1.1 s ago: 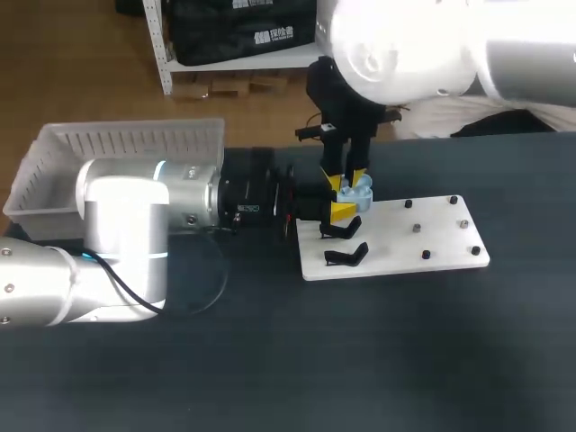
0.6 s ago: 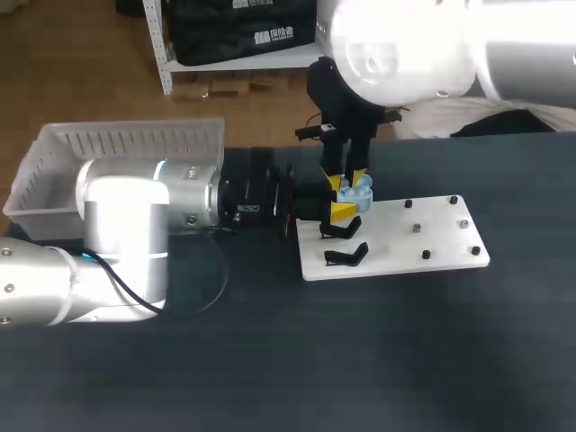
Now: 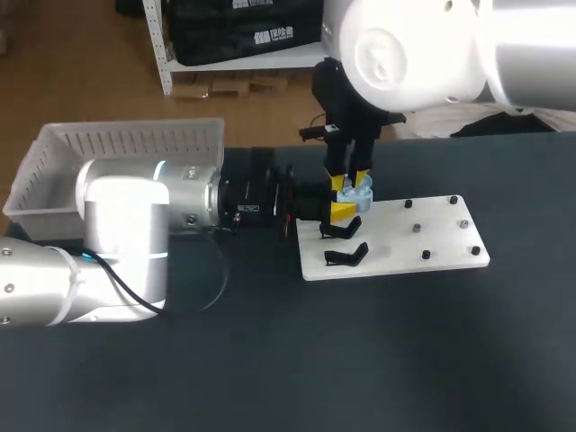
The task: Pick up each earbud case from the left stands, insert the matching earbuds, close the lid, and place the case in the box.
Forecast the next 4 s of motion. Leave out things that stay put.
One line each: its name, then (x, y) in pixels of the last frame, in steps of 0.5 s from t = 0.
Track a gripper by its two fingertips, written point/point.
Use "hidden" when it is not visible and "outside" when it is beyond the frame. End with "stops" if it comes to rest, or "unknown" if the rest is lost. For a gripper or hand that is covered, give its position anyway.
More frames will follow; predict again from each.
robot's right gripper: (343, 188)/(353, 186) (345, 189)/(354, 187) (344, 189)/(354, 187) (344, 190)/(354, 188) (344, 194)/(354, 192) (333, 195)/(360, 189) (334, 177)/(374, 171) (363, 158)/(420, 161) (363, 179)/(420, 180)

